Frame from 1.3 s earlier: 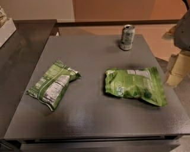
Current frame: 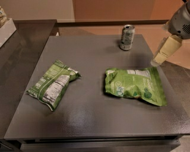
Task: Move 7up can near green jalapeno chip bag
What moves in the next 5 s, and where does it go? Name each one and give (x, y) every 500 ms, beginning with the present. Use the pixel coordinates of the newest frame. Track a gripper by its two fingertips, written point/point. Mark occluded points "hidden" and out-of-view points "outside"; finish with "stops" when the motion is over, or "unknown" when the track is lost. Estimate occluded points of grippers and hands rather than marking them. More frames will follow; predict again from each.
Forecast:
silver and green 7up can: (127, 37) (127, 37) (127, 37) (127, 37) (127, 37) (127, 37) (127, 37) (128, 37) (126, 36) (122, 35) (115, 37)
robot gripper with beige fingers: (154, 64)/(164, 27) (143, 55)/(158, 24) (134, 48)/(151, 23) (129, 44)/(144, 23) (126, 41)/(138, 23) (122, 40)/(133, 24) (119, 40)/(130, 25) (122, 38)/(127, 29) (122, 37)/(125, 30) (117, 37)/(120, 30) (110, 38)/(113, 31)

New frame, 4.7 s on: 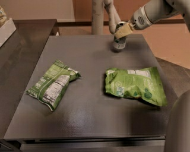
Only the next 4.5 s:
silver and green 7up can: (120, 35) (112, 38) (104, 40) (95, 43) (87, 47) (82, 51) (80, 54) (80, 56) (81, 58) (82, 58)
robot gripper with beige fingers: (116, 37)/(119, 30) (108, 39)/(111, 32) (100, 42)/(103, 34) (90, 46)/(94, 38) (82, 50)/(86, 42) (77, 54)/(80, 46) (76, 57)/(79, 49) (75, 60)/(78, 51) (76, 61)/(80, 53) (77, 62)/(81, 54)

